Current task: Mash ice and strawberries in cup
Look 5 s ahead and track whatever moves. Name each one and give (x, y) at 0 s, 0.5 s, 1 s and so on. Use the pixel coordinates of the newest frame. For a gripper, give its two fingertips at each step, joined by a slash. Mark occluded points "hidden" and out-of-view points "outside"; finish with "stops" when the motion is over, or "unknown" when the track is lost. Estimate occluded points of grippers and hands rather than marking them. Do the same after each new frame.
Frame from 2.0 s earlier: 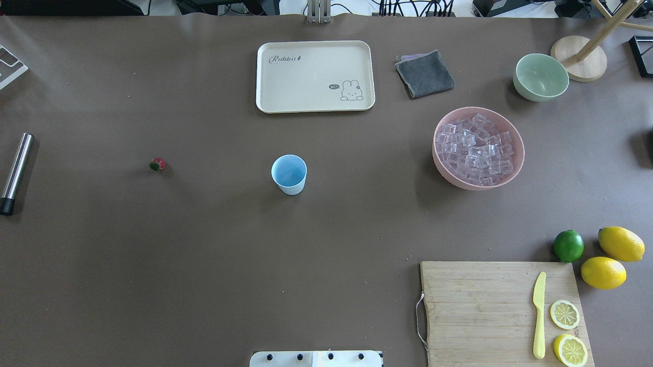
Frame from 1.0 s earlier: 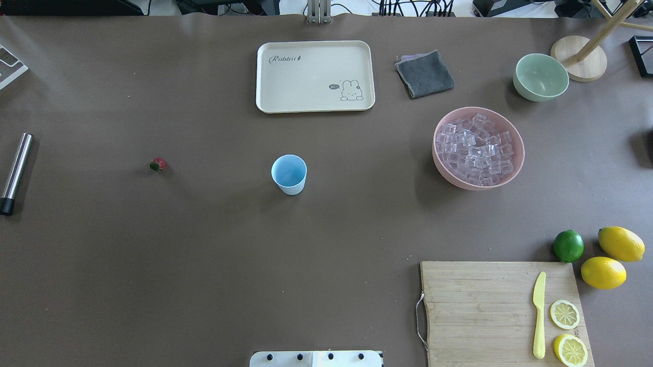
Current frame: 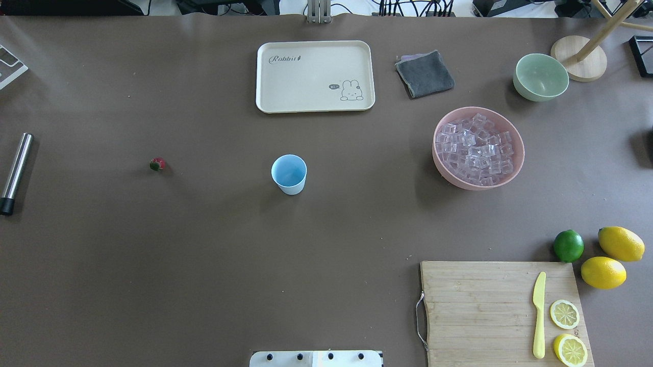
clear ice cube: (468, 147) (468, 147) (468, 147) (468, 147) (468, 147) (468, 147) (468, 147) (469, 147) (469, 147) (468, 144) (458, 134)
robot's left gripper: outside outside outside outside outside outside outside stops
robot's right gripper: outside (628, 73)/outside (490, 79)/(529, 77) (438, 120)/(476, 116) (445, 133)/(480, 128) (451, 137)/(484, 129) (454, 141)/(486, 132) (459, 144)/(483, 136) (459, 145)/(480, 138) (461, 142)/(471, 139) (458, 134)/(468, 132)

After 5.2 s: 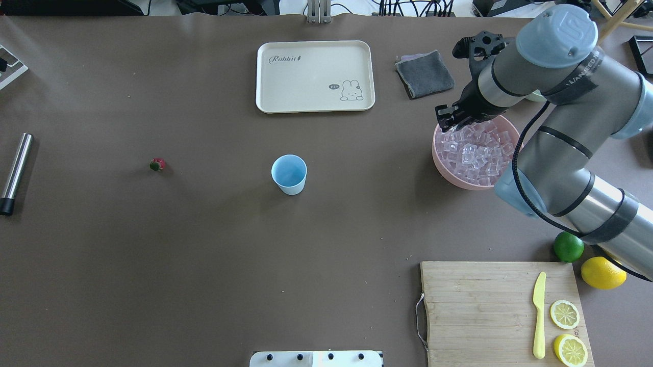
clear ice cube: (453, 129) (358, 139) hidden hidden hidden hidden hidden hidden hidden hidden hidden
robot's left gripper: outside/(2, 67) outside/(3, 66) outside/(9, 69) outside/(15, 69) outside/(26, 70) outside/(29, 69) outside/(31, 68) (0, 67)/(43, 68) (5, 68)/(47, 69) stops
robot's right gripper: (444, 129)/(454, 127) (354, 139)/(365, 139) (281, 152)/(292, 152) (277, 157)/(288, 156) (278, 160)/(289, 160) (277, 163)/(295, 162) (280, 132)/(322, 129) (385, 112)/(426, 102) (433, 149)/(467, 133) (453, 142)/(483, 126) (447, 153)/(475, 136)

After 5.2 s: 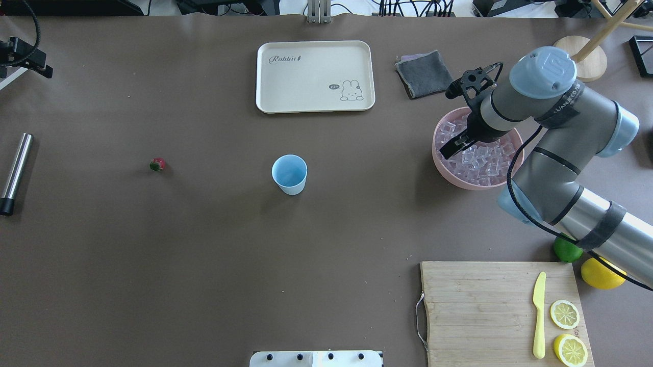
clear ice cube: (469, 155) (470, 155) (471, 155) (473, 154) (476, 153) (477, 152) (447, 135) (360, 117) (290, 140) (293, 167) (292, 174)
robot's left gripper: (6, 73)/(49, 73) (5, 75)/(48, 75) (5, 75)/(47, 76) (5, 76)/(47, 76) (5, 78)/(46, 80) (2, 83)/(43, 85) (4, 85)/(45, 86) (8, 85)/(48, 86) stops
robot's right gripper: (446, 154)/(474, 137) (453, 155)/(480, 138) (456, 157)/(483, 140) (459, 157)/(482, 143) (466, 155)/(479, 146) (470, 152)/(480, 146) (447, 140)/(457, 135) (354, 119)/(367, 117) (282, 143)/(295, 142) (287, 164)/(299, 163) (288, 171)/(300, 170)

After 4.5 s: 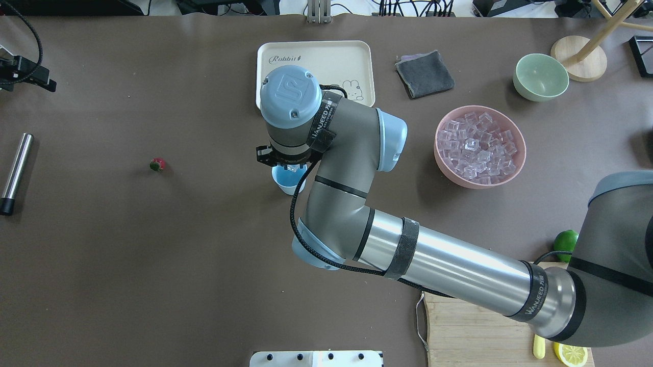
clear ice cube: (293, 167) (292, 174) (292, 178) stops
robot's right gripper: (287, 164)/(299, 163) (287, 171)/(300, 170) (282, 163)/(309, 161) (321, 112)/(359, 115) (420, 115)/(456, 115) (463, 129)/(498, 125) (467, 132)/(500, 128) (458, 138)/(490, 134) (460, 143)/(489, 140) (461, 145)/(486, 143) (459, 149)/(483, 146)

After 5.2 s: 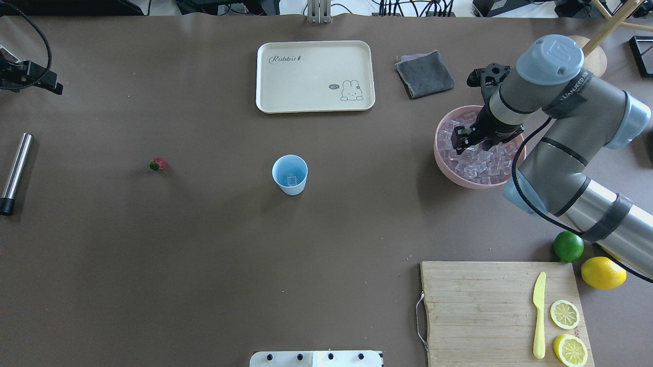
robot's right gripper: (458, 150)/(483, 147) (459, 151)/(480, 148) (465, 150)/(472, 149) (468, 149)/(468, 149) (461, 149)/(480, 146) (456, 148)/(486, 143) (452, 142)/(482, 137) (454, 140)/(483, 135) (456, 143)/(481, 138) (459, 144)/(475, 141) (462, 142)/(471, 140)

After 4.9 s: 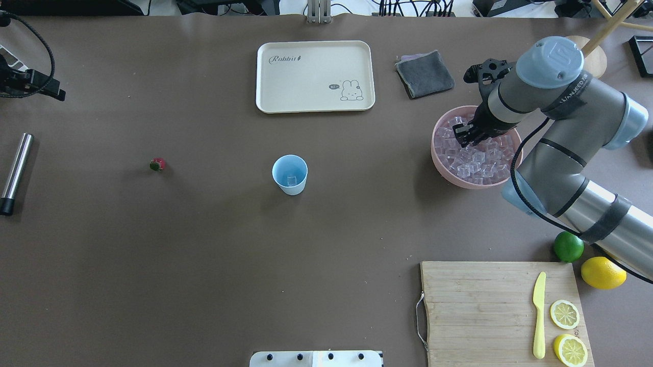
clear ice cube: (469, 145) (453, 123) (390, 122) (309, 156) (293, 166) (288, 165) (290, 168) (295, 177) stops
robot's left gripper: (23, 93)/(62, 96) (24, 93)/(62, 96) (25, 92)/(63, 96) (27, 92)/(65, 96) (28, 93)/(66, 96) (29, 93)/(67, 96) (34, 90)/(72, 94) (36, 90)/(74, 93) (68, 99)/(105, 98) (119, 123)/(155, 124) (134, 141)/(168, 143)
robot's right gripper: (463, 143)/(471, 141) (452, 126)/(461, 125) (386, 121)/(396, 121) (307, 155)/(318, 156) (292, 167)/(303, 167) (284, 162)/(295, 162) (281, 159)/(295, 160) (269, 152)/(309, 155) (343, 105)/(384, 108) (487, 94)/(523, 90) (567, 94)/(603, 89)

